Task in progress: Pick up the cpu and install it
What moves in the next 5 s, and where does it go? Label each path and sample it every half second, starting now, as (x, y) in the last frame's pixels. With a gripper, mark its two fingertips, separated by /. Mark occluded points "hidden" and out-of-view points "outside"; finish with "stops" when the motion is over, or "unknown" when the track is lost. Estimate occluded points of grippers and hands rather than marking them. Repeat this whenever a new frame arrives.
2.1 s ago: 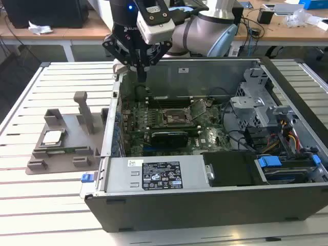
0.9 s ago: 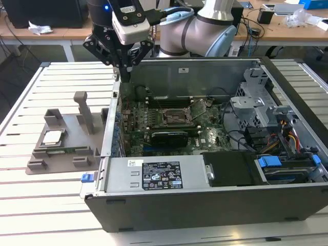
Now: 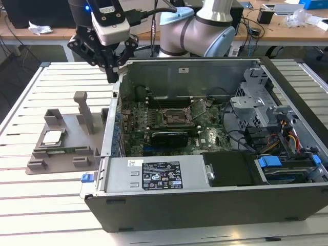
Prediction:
gripper: (111, 81)/(111, 81) (104, 81)/(103, 81) (98, 81)/(97, 81) (93, 81)/(93, 81) (87, 81)/(87, 81) (81, 81)/(80, 81) (68, 82)/(67, 82) (63, 82)/(63, 82) (55, 82)/(55, 82) (51, 82)/(50, 82) (37, 83)/(37, 83)

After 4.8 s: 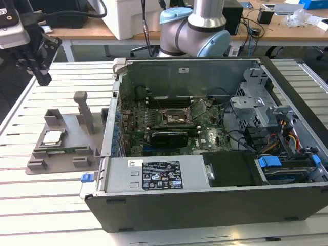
gripper: (44, 83)/(44, 83) (32, 82)/(32, 82) (26, 81)/(26, 81) (21, 80)/(20, 80) (21, 80)/(20, 80) (21, 80)/(20, 80) (24, 80)/(17, 81) (29, 80)/(11, 80) (32, 80)/(5, 80) (32, 79)/(4, 81) (33, 81)/(6, 83)

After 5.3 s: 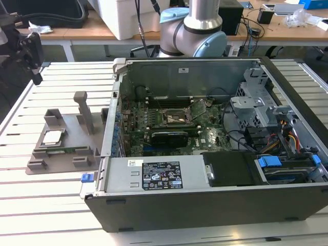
gripper: (34, 83)/(7, 85) (35, 85)/(8, 87) (37, 88)/(10, 90) (37, 89)/(11, 91) (38, 90)/(11, 92) (38, 90)/(12, 92) (39, 91)/(12, 93) (39, 92)/(13, 94) stops

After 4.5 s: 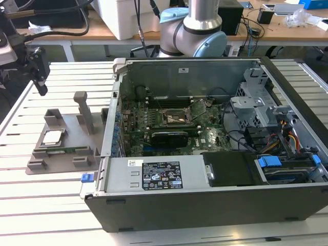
gripper: (40, 93)/(14, 95) (40, 94)/(14, 96) (40, 95)/(14, 96) (41, 96)/(15, 97) (42, 97)/(16, 98) (42, 97)/(16, 99) (43, 99)/(17, 101) (44, 100)/(18, 102) (44, 102)/(19, 103) (45, 103)/(20, 105) (46, 104)/(21, 106)

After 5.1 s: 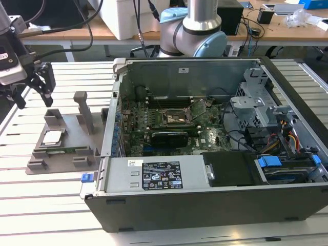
gripper: (46, 105)/(21, 106) (46, 106)/(22, 107) (47, 107)/(22, 108) (47, 107)/(23, 109) (48, 108)/(24, 110) (48, 109)/(24, 111) (49, 110)/(25, 112) (49, 111)/(25, 113) (50, 112)/(26, 114) (52, 116)/(29, 118) (54, 120)/(31, 122)

